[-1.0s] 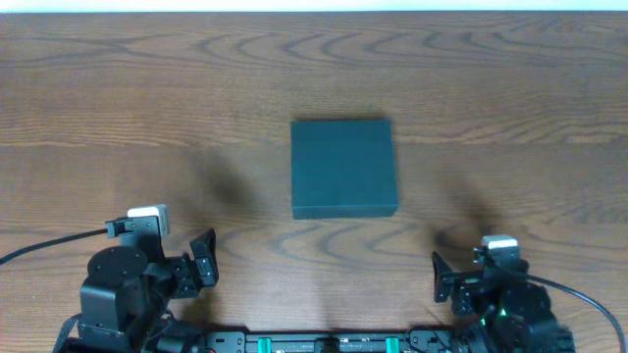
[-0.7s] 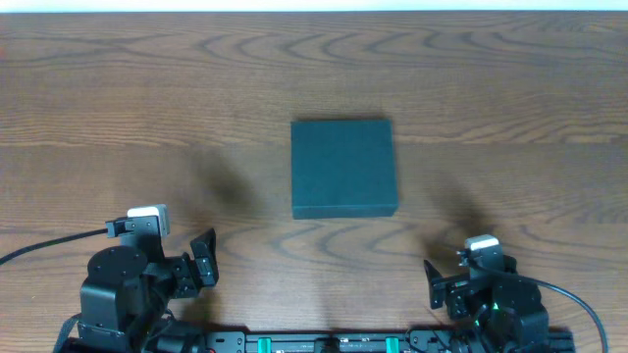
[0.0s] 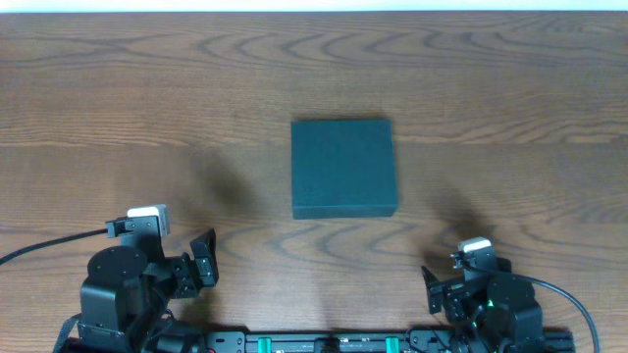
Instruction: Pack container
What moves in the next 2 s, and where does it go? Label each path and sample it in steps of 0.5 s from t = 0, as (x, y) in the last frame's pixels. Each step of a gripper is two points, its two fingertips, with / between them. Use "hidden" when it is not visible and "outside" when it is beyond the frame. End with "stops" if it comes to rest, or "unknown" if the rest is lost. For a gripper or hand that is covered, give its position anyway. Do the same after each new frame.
robot's left gripper: (157, 238)/(211, 233) (154, 243)/(209, 240) (167, 265)/(216, 264) stops

